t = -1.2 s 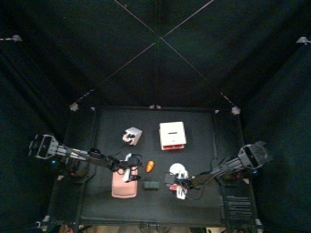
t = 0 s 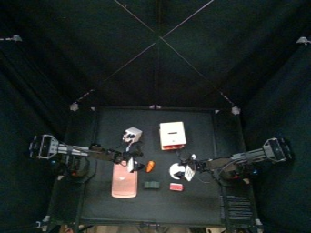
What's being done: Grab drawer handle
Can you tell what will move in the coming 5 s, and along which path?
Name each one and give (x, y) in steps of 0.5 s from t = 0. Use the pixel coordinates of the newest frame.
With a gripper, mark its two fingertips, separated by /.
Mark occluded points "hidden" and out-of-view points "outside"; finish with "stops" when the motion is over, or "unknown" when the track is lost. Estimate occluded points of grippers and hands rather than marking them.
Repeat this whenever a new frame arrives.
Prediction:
robot's left gripper: (146, 157)/(147, 168) (150, 145)/(152, 155) (155, 138)/(158, 145) (161, 129)/(164, 135) (163, 128)/(166, 133) stops
robot's right gripper: (174, 174)/(178, 165) (174, 169)/(179, 161) (173, 161)/(179, 155) (171, 156)/(178, 151) (170, 152)/(178, 147) (172, 147)/(181, 143) (171, 150)/(180, 146) (170, 150)/(179, 148) (167, 150)/(176, 148) (167, 150)/(176, 148) (170, 149)/(173, 148)

